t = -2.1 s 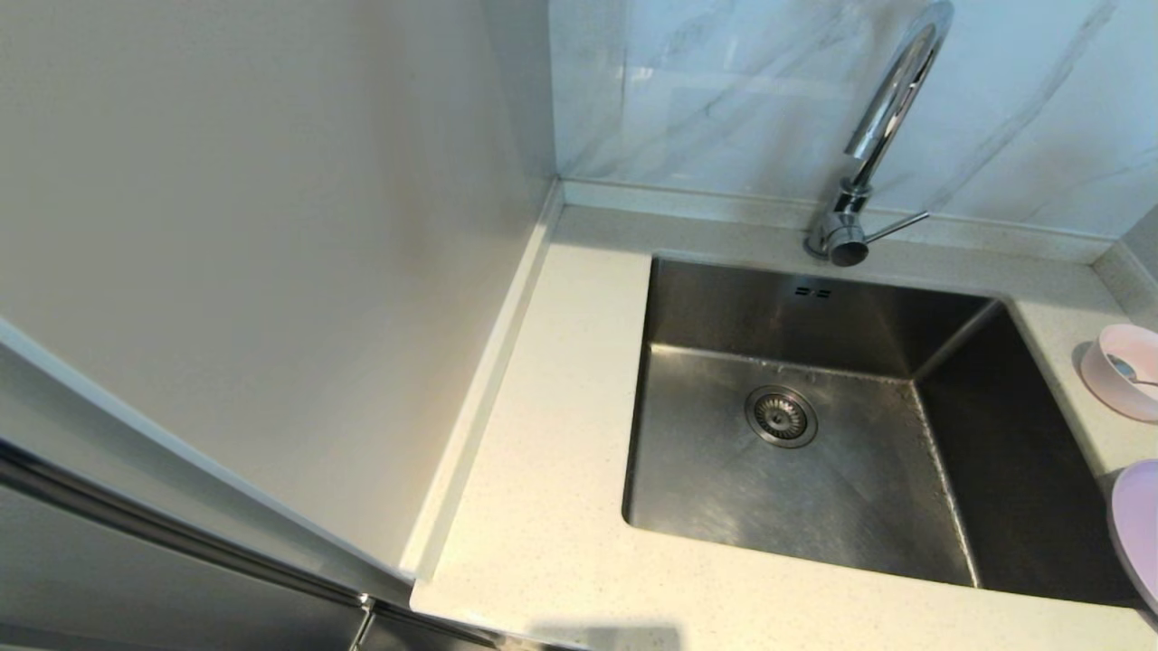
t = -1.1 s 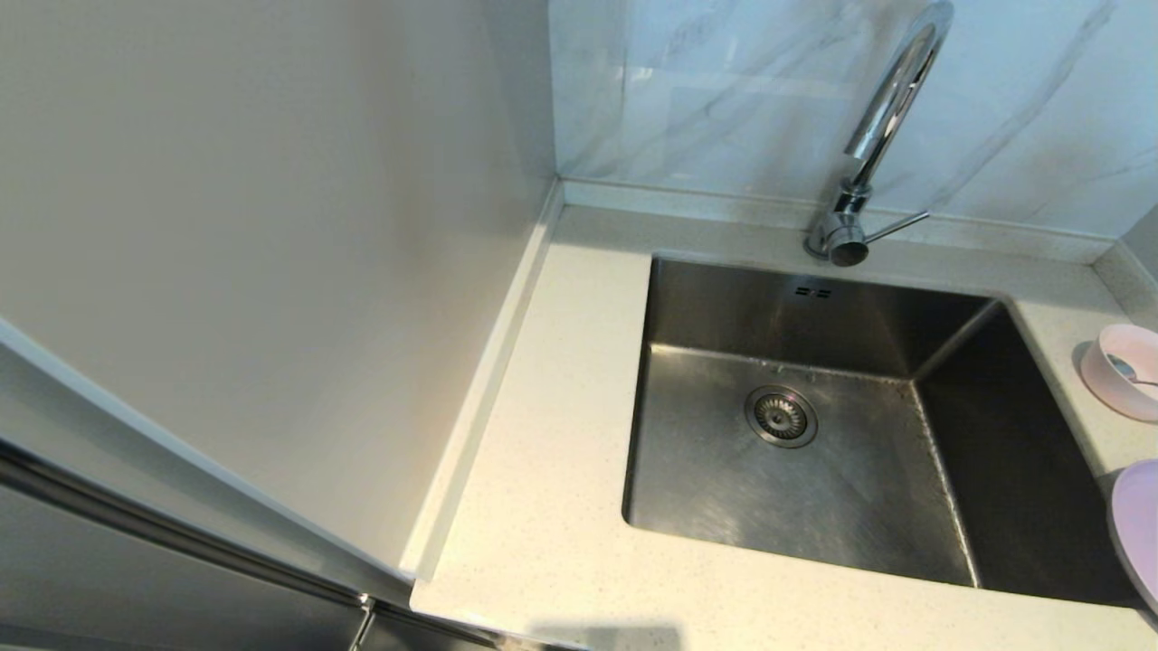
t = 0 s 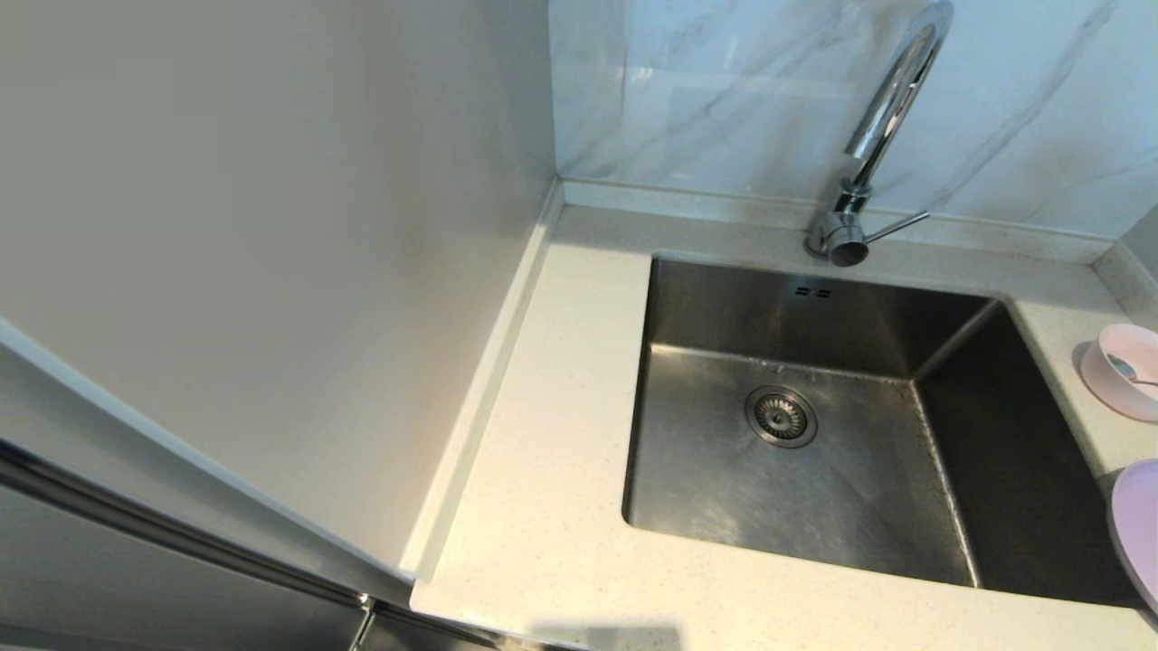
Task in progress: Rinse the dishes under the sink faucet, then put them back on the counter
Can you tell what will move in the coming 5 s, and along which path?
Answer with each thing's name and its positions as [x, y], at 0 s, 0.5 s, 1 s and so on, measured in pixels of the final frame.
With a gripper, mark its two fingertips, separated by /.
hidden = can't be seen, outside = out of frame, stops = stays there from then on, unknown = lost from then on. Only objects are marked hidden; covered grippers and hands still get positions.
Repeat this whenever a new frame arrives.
robot's right gripper: outside outside outside outside outside outside outside outside [1075, 158]/[1077, 159] [1018, 169]/[1021, 169] [970, 187]/[972, 188]

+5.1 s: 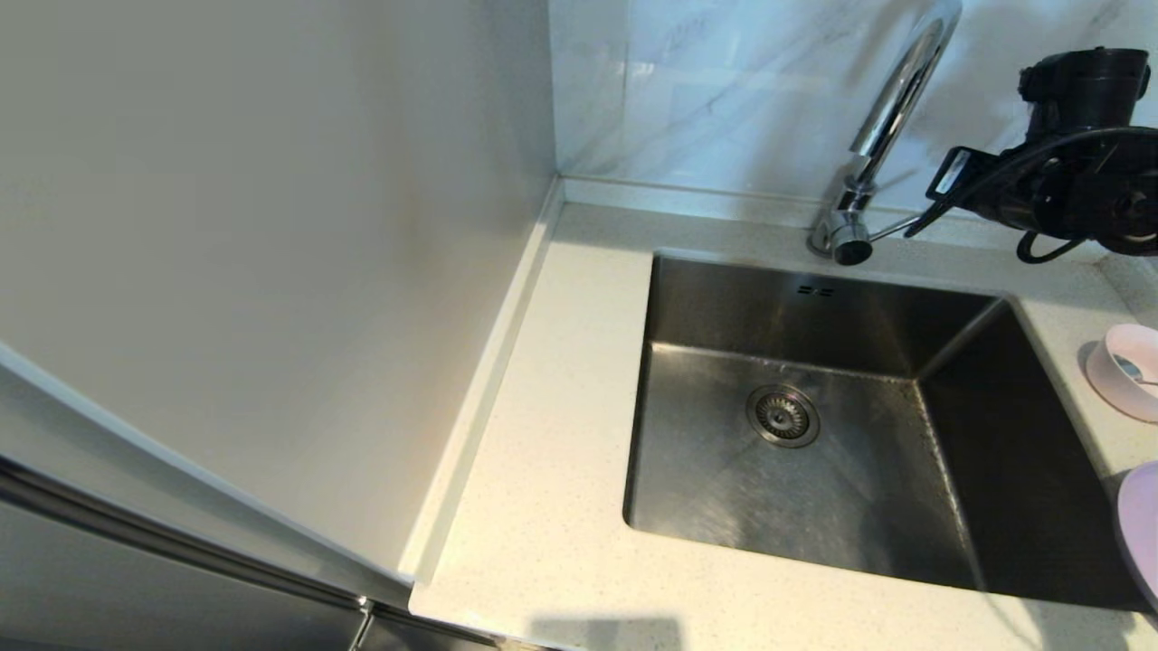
robot's right gripper: [966, 190]/[968, 190] [951, 202]/[953, 203] [938, 219]/[940, 220] [964, 212]/[966, 213] outside outside outside outside outside outside [1096, 543]/outside

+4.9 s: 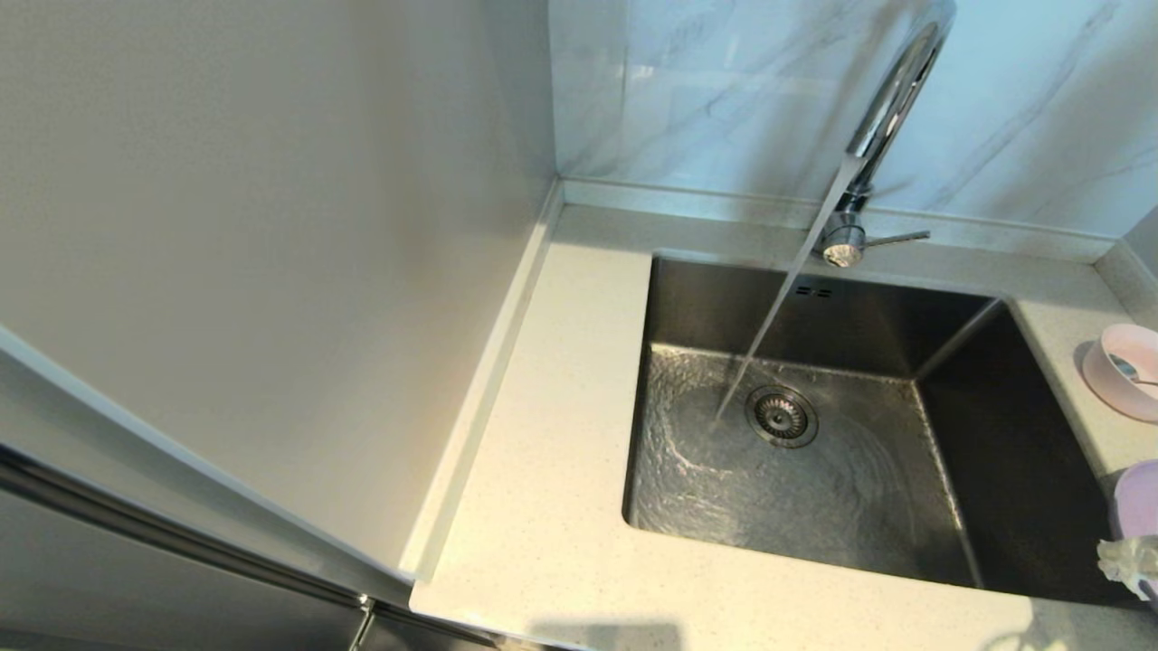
lavender plate: [1140, 532] [1140, 532] [1140, 532] [1142, 539] [1140, 553] [1125, 546] [1108, 524] [1037, 483] [923, 427] [845, 385] [845, 354]
robot's right gripper: [1112, 558]/outside [1071, 529]/outside [1066, 528]/outside [1114, 566]/[1129, 570] [1117, 620]/[1127, 622] [1088, 587]/[1094, 588] [1064, 533]/[1068, 532] [1019, 483]/[1022, 482] [910, 424]/[911, 423] [809, 367]/[811, 367] [792, 319]/[795, 319]

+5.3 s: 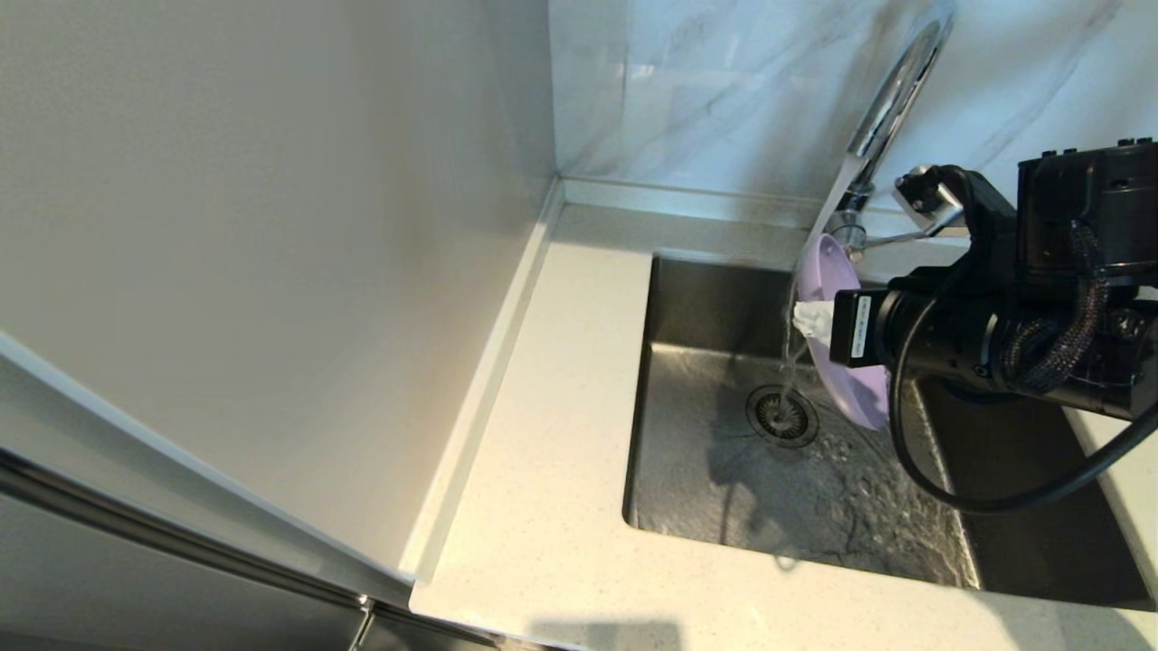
lavender plate: [845, 333] [835, 328] [898, 342] [975, 370] [1063, 423] [1144, 459] hidden [1154, 510] hidden hidden hidden
robot's right gripper: [806, 315]/[809, 314] [796, 309]/[799, 309] [813, 332]/[816, 331] [943, 357]/[946, 358] [1058, 283]/[1059, 286] outside outside [1152, 549]/[1156, 549] outside outside outside

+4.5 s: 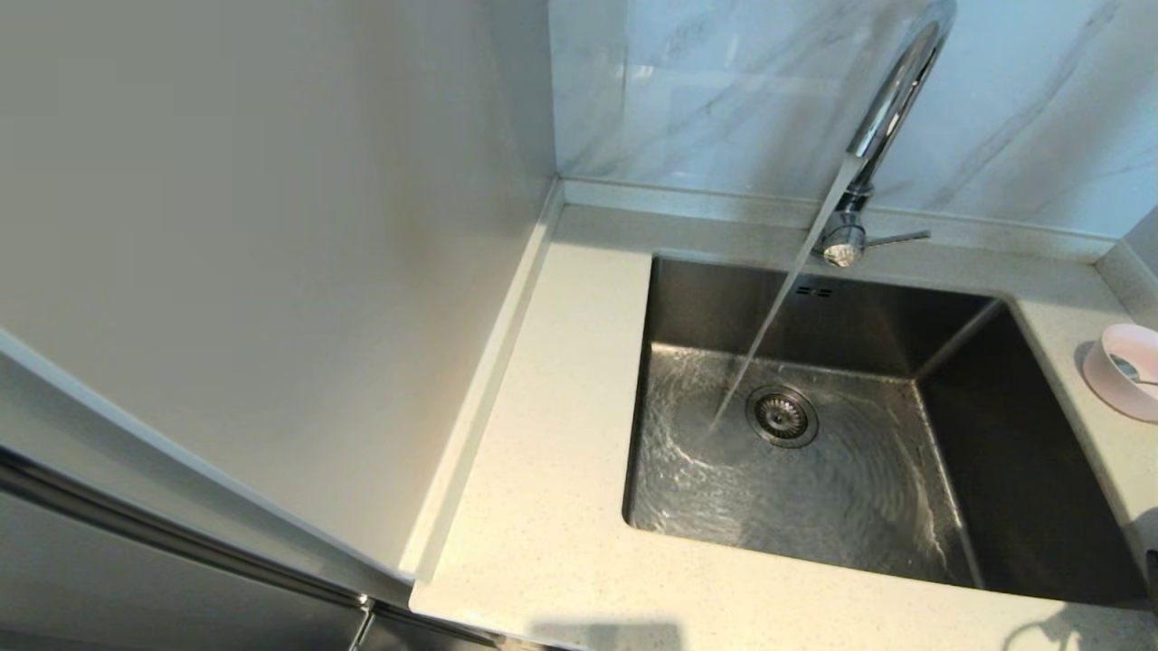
robot's right gripper: outside outside [1139, 553]/outside [1137, 422]/outside outside outside outside outside outside outside outside

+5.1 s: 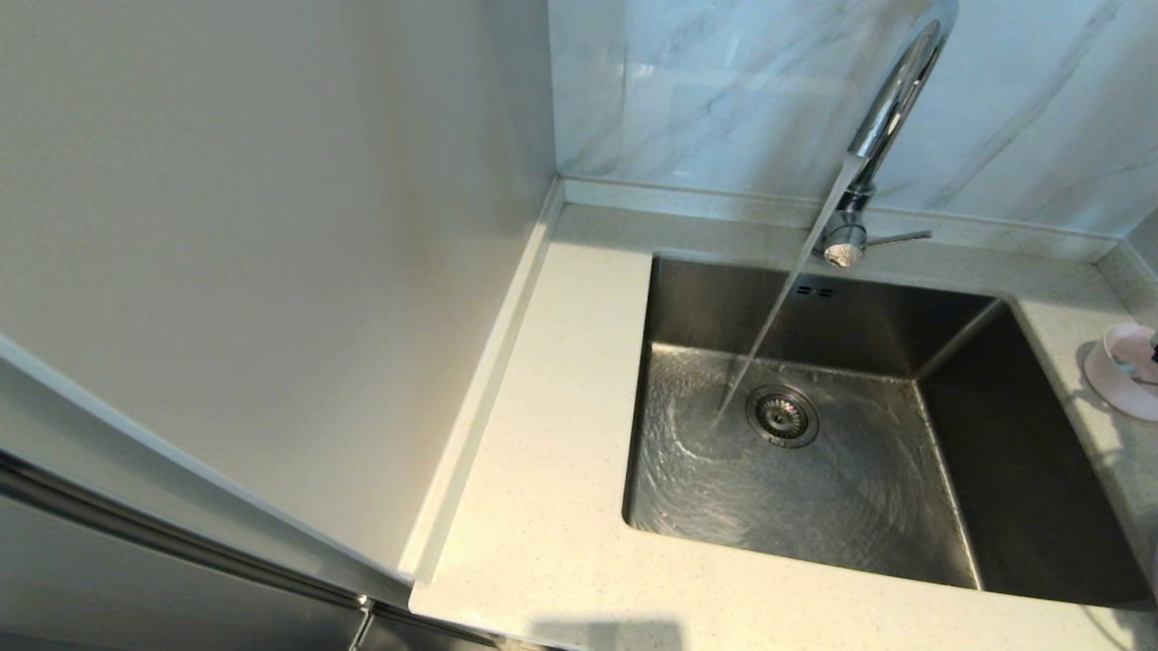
metal spoon: [1140, 376] [1140, 375] [1138, 363] [1150, 308] [1145, 260] [1081, 249] [1021, 242] [981, 264] [943, 272] [911, 263] [892, 252]
robot's right gripper: outside outside outside outside outside [1132, 269]/[1133, 267] [1083, 263]/[1085, 261] [1045, 294]/[1047, 292] [1005, 307]/[1007, 305] [970, 295]/[971, 293] [947, 284]/[949, 282]

